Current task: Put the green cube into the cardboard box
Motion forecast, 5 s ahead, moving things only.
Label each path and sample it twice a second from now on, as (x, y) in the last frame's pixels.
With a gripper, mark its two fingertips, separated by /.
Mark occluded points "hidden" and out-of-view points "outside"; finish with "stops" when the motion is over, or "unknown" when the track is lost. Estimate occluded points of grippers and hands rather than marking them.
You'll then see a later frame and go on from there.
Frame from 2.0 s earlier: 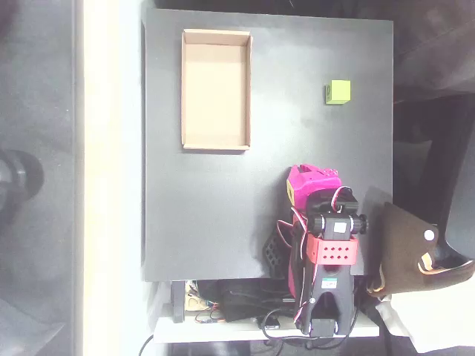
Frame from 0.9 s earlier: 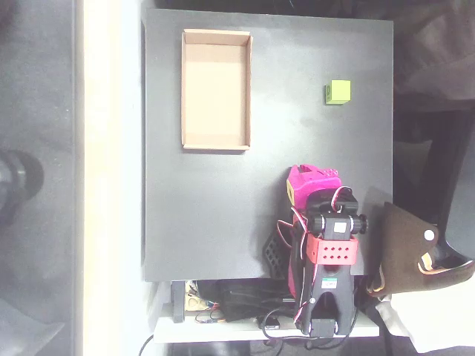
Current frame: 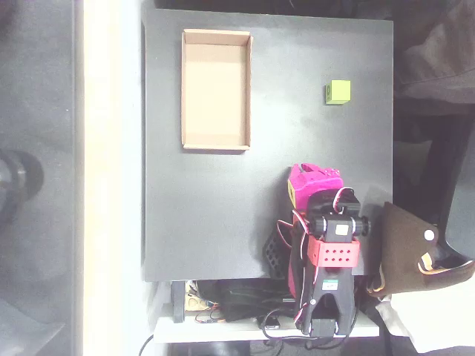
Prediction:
gripper: (298, 167)/(298, 167) (312, 149)/(312, 149) (327, 107)/(327, 107) (335, 58)/(335, 58) (342, 72)/(346, 72) (331, 83)/(359, 84) (332, 92)/(360, 94) (335, 78)/(362, 80) (326, 89)/(351, 91) (326, 90)/(351, 92) (326, 90)/(339, 91)

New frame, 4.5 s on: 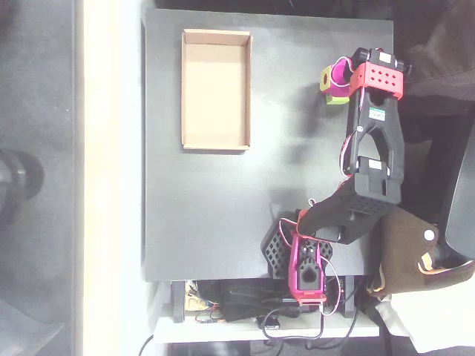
green cube: (338, 92) (340, 87) (343, 83) hidden (348, 32) (273, 38) (234, 57) hidden hidden hidden hidden
gripper: (326, 90)/(351, 92) (326, 90)/(339, 91) (327, 88)/(340, 90) (355, 51)/(371, 52) (335, 27)/(355, 26) (255, 38)/(273, 29) (217, 60)/(232, 50) (206, 91)/(218, 81) (204, 96)/(215, 86) (205, 97)/(216, 88) (205, 97)/(221, 84)

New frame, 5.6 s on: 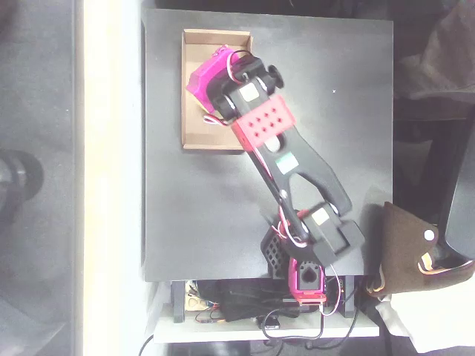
gripper: (197, 72)/(215, 56) (208, 44)/(234, 26) (279, 20)/(312, 7) (329, 43)/(361, 38) (330, 93)/(334, 93) (317, 128)/(320, 127) (303, 146)/(305, 145) (298, 166)/(300, 166) stops

